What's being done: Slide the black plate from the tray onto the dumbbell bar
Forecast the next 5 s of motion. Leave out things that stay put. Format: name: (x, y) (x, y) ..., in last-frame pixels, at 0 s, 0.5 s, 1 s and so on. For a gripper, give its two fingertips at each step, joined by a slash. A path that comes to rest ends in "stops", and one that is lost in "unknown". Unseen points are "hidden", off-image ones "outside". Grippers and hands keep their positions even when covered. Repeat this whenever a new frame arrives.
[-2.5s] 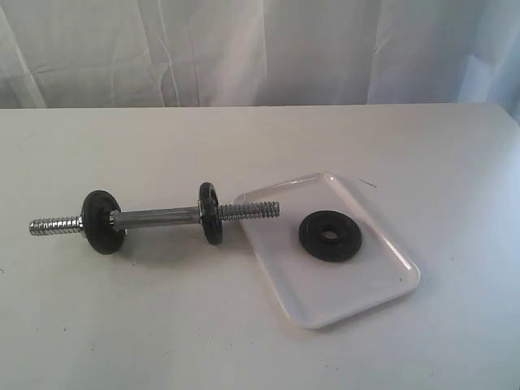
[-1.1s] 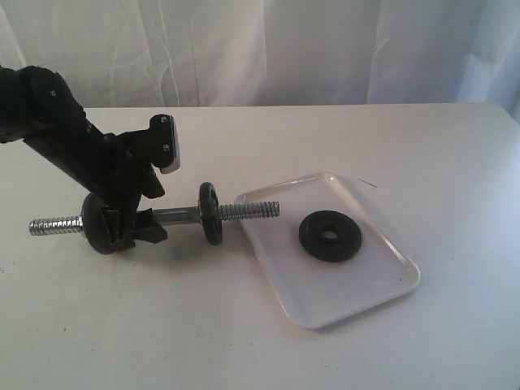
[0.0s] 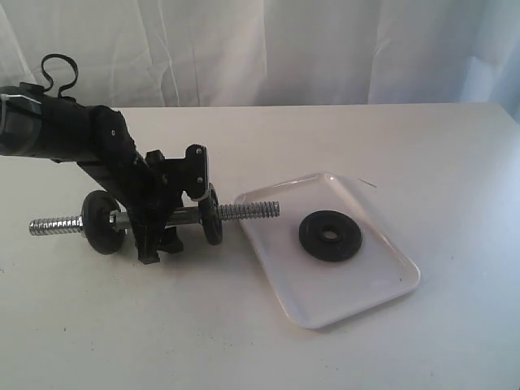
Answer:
dumbbell: (155, 219) (154, 223) (152, 227) (153, 222) (135, 233) (138, 213) (136, 214) (127, 228) (117, 242) (110, 253) (110, 253)
robot's left gripper: (180, 210)/(184, 254) (180, 221)/(183, 241) (181, 223)/(187, 242) (175, 212)/(183, 230) (157, 216)/(167, 235) (154, 198)/(167, 216) (154, 196)/(167, 215) (148, 212)/(161, 230) (129, 243)/(143, 263) (128, 236)/(142, 255) (128, 236)/(142, 255)
robot's right gripper: outside outside outside outside outside outside outside (372, 121)/(422, 115) (331, 174)/(372, 162) (323, 174)/(370, 164) (316, 172)/(377, 168)

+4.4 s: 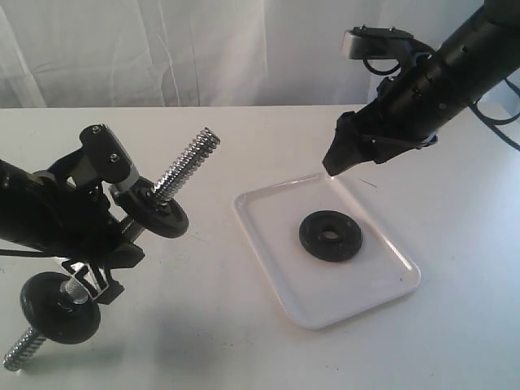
black weight plate: (330, 236) (330, 236) (330, 236) (330, 236) (330, 236) (331, 235) (336, 234) (337, 234) (339, 234) (313, 227) (299, 143)
robot's right gripper: (325, 174)/(369, 165) (320, 173)/(373, 166) (309, 187)/(369, 177) (309, 224)/(357, 189) (298, 238)/(344, 205) (300, 254)/(343, 220) (307, 252)/(353, 218) (315, 260)/(360, 226) (314, 255)/(357, 225) (295, 264)/(344, 245) (268, 135)/(320, 146)

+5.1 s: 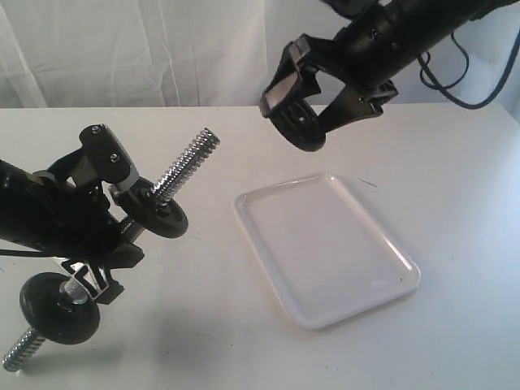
black weight plate: (297, 123) (272, 128) (248, 133) (226, 146) (224, 140) (226, 127) (223, 143) (221, 149) (217, 161) (208, 166) (191, 177)
robot's left gripper: (128, 236)/(142, 255) (128, 236)/(142, 255) (128, 236)/(142, 255) (128, 236)/(142, 255) (127, 237)/(141, 257) (126, 243)/(139, 263) (126, 243)/(139, 264) (126, 243)/(139, 264) (126, 246)/(138, 268) (127, 243)/(138, 265) (126, 240)/(138, 262)
robot's right gripper: (259, 112)/(310, 129) (236, 74)/(287, 107) (204, 90)/(260, 121) (187, 126)/(244, 154) (183, 118)/(239, 146) (188, 102)/(244, 131) (187, 109)/(243, 138) (182, 130)/(238, 156) (179, 140)/(233, 165) (168, 150)/(223, 174) (152, 160)/(204, 180)

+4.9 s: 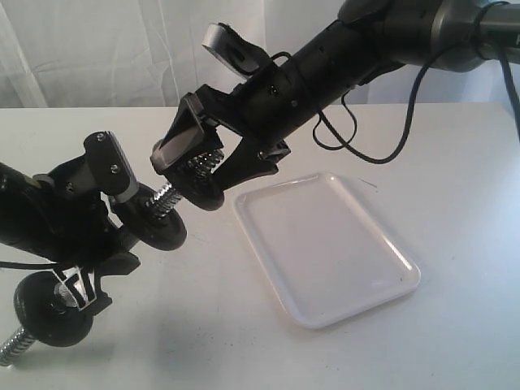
dumbbell: (106, 258) (106, 256) (103, 262) (98, 274) (99, 272) (113, 270) (130, 267) (147, 264) (171, 261) (174, 259) (175, 258)
black weight plate: (191, 178) (189, 174) (178, 193) (160, 227) (161, 225) (162, 219) (163, 212) (163, 206) (158, 202) (162, 202) (165, 203)
robot's left gripper: (127, 243)/(138, 265) (126, 239)/(138, 261) (126, 239)/(138, 261) (122, 256)/(132, 280) (122, 255)/(132, 278) (128, 255)/(144, 272) (149, 249)/(171, 253) (154, 257)/(177, 248) (169, 252)/(189, 236) (175, 250)/(195, 234) (176, 251)/(195, 234)
robot's right gripper: (153, 163)/(206, 182) (151, 159)/(203, 179) (151, 160)/(203, 179) (134, 131)/(191, 163) (146, 123)/(201, 143) (224, 96)/(225, 96) (237, 89)/(238, 89) (244, 88)/(244, 88) (244, 88)/(245, 88) (245, 87)/(245, 87) (252, 90)/(252, 90)

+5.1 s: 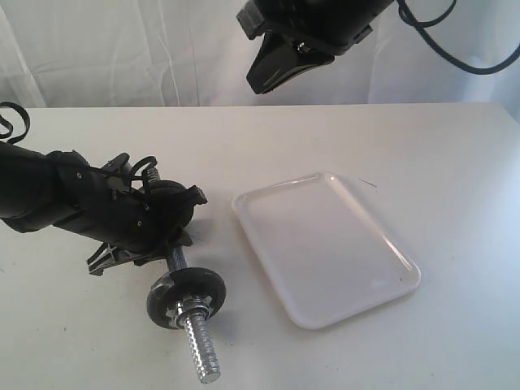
dumbbell: (175, 258) (176, 258) (187, 253) (212, 243) (239, 235) (245, 233) stops
black weight plate: (165, 203) (165, 203) (174, 201) (196, 194) (220, 187) (225, 185) stops
white tray: (325, 249) (325, 249) (325, 249) (325, 249) (335, 247) stops
robot's left gripper: (176, 251)/(195, 234) (176, 251)/(195, 234) (176, 252)/(196, 235) (178, 230)/(201, 208) (189, 220)/(191, 218) (185, 198)/(188, 197) (111, 163)/(114, 164) (84, 182)/(87, 184) stops
robot's right gripper: (252, 90)/(252, 90) (252, 90)/(252, 90) (253, 90)/(253, 90) (253, 90)/(253, 90) (253, 90)/(253, 90) (265, 94)/(265, 94) (334, 148)/(334, 148) (419, 213)/(419, 212) outside outside outside

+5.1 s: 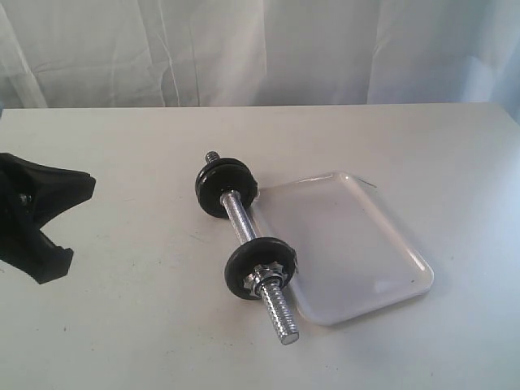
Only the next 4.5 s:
robot's left gripper: (84, 181)/(87, 183) (83, 182)/(86, 184) (4, 256)/(7, 257) outside outside stops

